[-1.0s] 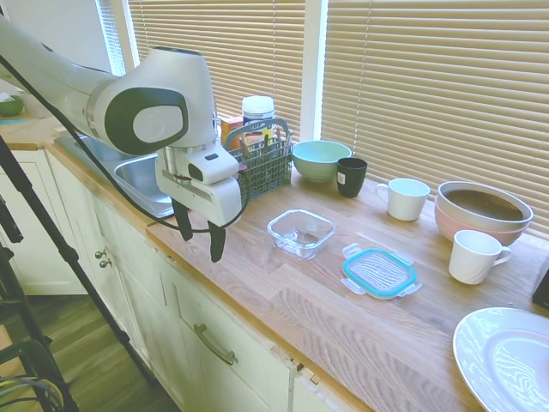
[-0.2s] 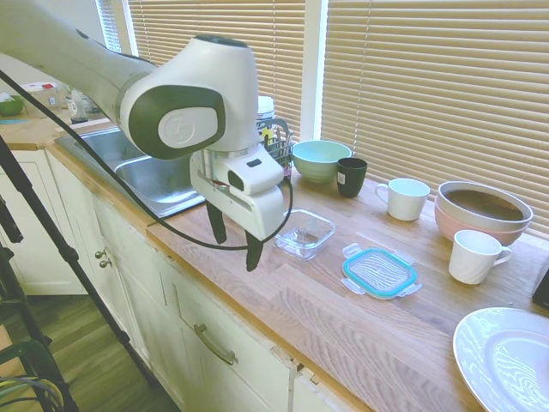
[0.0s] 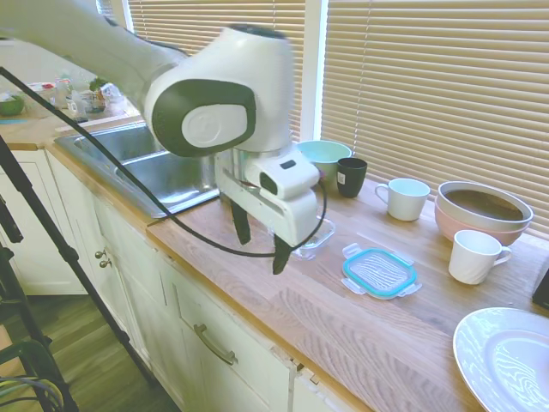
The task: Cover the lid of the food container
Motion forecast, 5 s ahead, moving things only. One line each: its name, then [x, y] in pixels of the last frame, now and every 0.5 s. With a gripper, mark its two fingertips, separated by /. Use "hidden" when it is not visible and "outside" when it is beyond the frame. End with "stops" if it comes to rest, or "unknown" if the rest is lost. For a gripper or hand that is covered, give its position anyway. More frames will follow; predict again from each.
clear lid with blue rim: [379, 272] [379, 272] [379, 272] [379, 272] [379, 272] [378, 271] [376, 270] [373, 268] [370, 267] [366, 266] [365, 262]
gripper: [265, 262]/[237, 238] [327, 263]/[294, 236] [369, 266]/[335, 237] [401, 284]/[366, 254] [408, 287]/[374, 258] [404, 286]/[372, 258] [404, 285]/[372, 257] [402, 285]/[376, 262] [397, 283]/[383, 271] [388, 275]/[386, 274] [389, 265]/[389, 265]

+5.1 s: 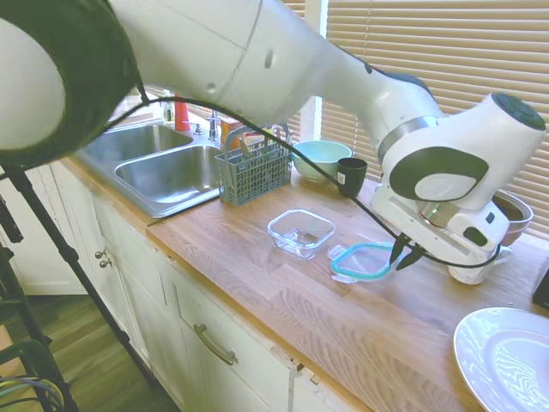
clear lid with blue rim: [365, 261] [355, 253] [350, 238] [345, 219] [326, 207] [315, 209] [306, 216] [304, 223] [309, 228] stops
gripper: [389, 261]/[389, 261] [376, 235]/[376, 235] [355, 211]/[355, 211] [342, 186]/[342, 186] [319, 170]/[319, 170] [292, 175]/[292, 175] [284, 184]/[284, 184] [274, 201]/[274, 201] [276, 209]/[276, 209] [277, 209]/[276, 209] [282, 201]/[272, 199]

